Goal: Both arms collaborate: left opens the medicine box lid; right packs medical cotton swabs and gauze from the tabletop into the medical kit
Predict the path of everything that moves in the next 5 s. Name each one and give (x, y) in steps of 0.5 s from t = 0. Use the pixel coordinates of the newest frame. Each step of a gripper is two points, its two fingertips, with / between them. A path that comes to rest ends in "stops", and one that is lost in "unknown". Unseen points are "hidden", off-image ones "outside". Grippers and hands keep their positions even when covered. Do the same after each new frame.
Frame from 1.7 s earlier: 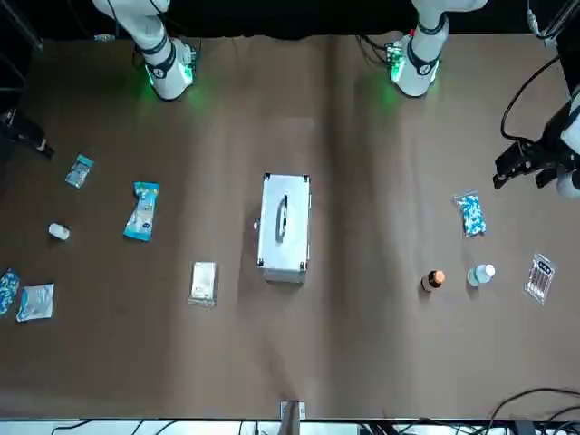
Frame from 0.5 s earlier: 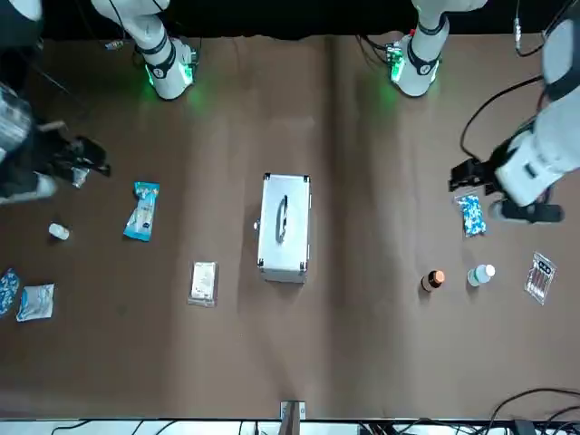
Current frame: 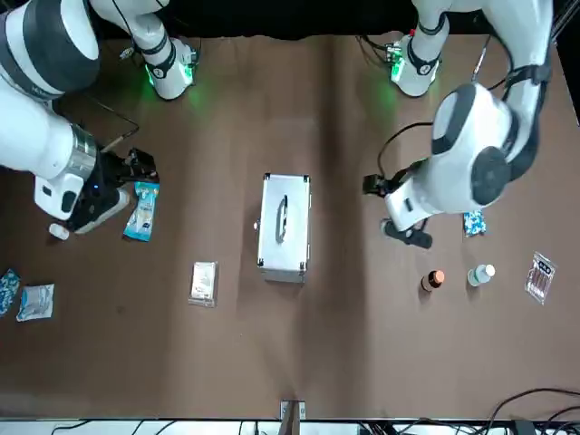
silver medicine box lid: (285, 223) (285, 223) (285, 223) (285, 223) (285, 223) (285, 223) (285, 223) (286, 221) (291, 217) (301, 213) (308, 212)
left gripper: (157, 172)/(158, 181) (183, 180)/(180, 209) (209, 189)/(204, 235) (225, 196)/(227, 239) (238, 196)/(240, 236) (249, 200)/(250, 235) (258, 203)/(259, 232) (260, 207)/(260, 230) stops
right gripper: (364, 184)/(365, 192) (320, 190)/(322, 198) (279, 197)/(283, 206) (266, 212)/(273, 219) (271, 214)/(280, 217) (274, 215)/(282, 218) (278, 217)/(284, 218) (282, 215)/(286, 216) (292, 211)/(297, 213) (311, 209)/(316, 211) (320, 211)/(324, 214)

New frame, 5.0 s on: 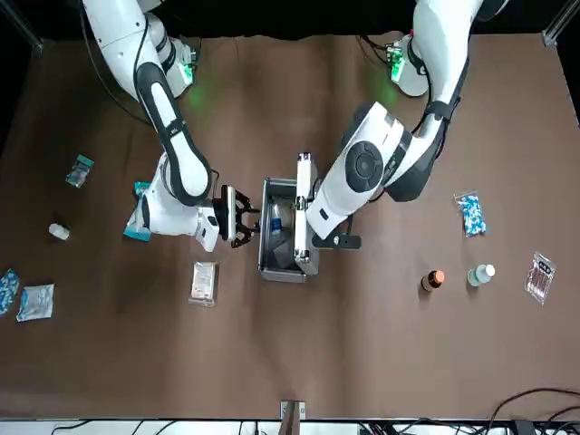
silver medicine box lid: (308, 212) (315, 212) (321, 212) stops
left gripper: (261, 211)/(261, 229) (261, 211)/(261, 229) (261, 211)/(261, 229) (260, 208)/(260, 230) (248, 205)/(250, 239) (222, 210)/(225, 251) (188, 208)/(185, 250) (151, 203)/(138, 242) (118, 199)/(99, 232) (110, 201)/(109, 207) (124, 199)/(124, 205)
right gripper: (320, 211)/(324, 214) (354, 205)/(358, 210) (389, 198)/(391, 206) (434, 189)/(436, 197) (464, 186)/(466, 194) (474, 190)/(476, 199) (477, 188)/(480, 197) (479, 182)/(482, 191) (480, 177)/(483, 186) (472, 177)/(475, 185) (473, 177)/(476, 185)

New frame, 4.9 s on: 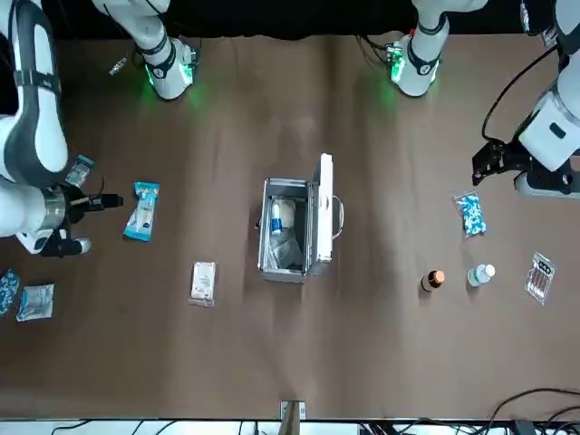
blue cotton swab packet: (142, 211) (142, 211) (142, 211) (142, 211) (143, 211) (153, 222) (183, 227) (229, 227) (275, 227) (284, 227) (287, 236)
left gripper: (122, 198)/(122, 204) (134, 203)/(133, 210) (145, 208)/(143, 215) (148, 208)/(146, 215) (147, 209)/(147, 214) (159, 219)/(158, 225) (189, 223)/(188, 228) (236, 221)/(236, 227) (284, 219)/(283, 225) (290, 214)/(288, 220) (287, 218)/(285, 225)

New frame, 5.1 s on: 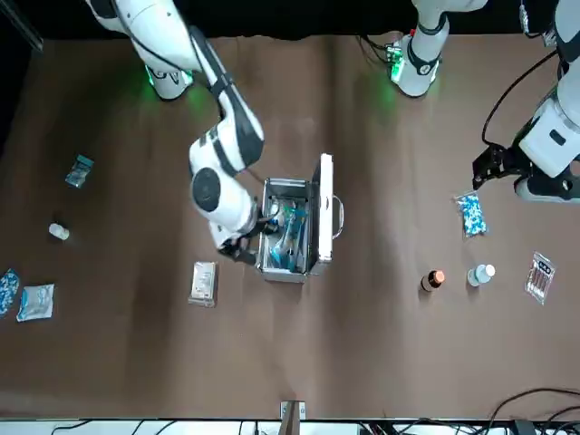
white gauze packet: (203, 283) (203, 283) (203, 283) (203, 283) (205, 282) (217, 278) (230, 273) (254, 254) (280, 234) (282, 240) (285, 246)
left gripper: (279, 226)/(277, 232) (222, 268)/(220, 276) (219, 274)/(217, 281) (219, 277)/(218, 283) (221, 279)/(220, 284) (230, 274)/(230, 280) (240, 270)/(239, 276) (264, 250)/(264, 256) (291, 227)/(290, 232) (297, 220)/(295, 228) (293, 217)/(291, 226)

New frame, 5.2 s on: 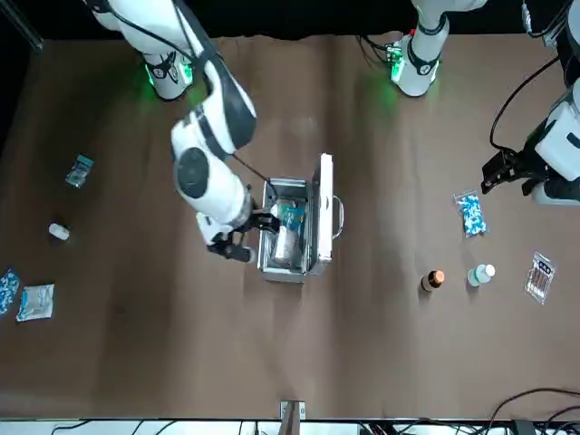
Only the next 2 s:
left gripper: (280, 222)/(278, 230) (212, 226)/(210, 234) (119, 209)/(117, 217) (86, 173)/(83, 180) (78, 160)/(75, 168)

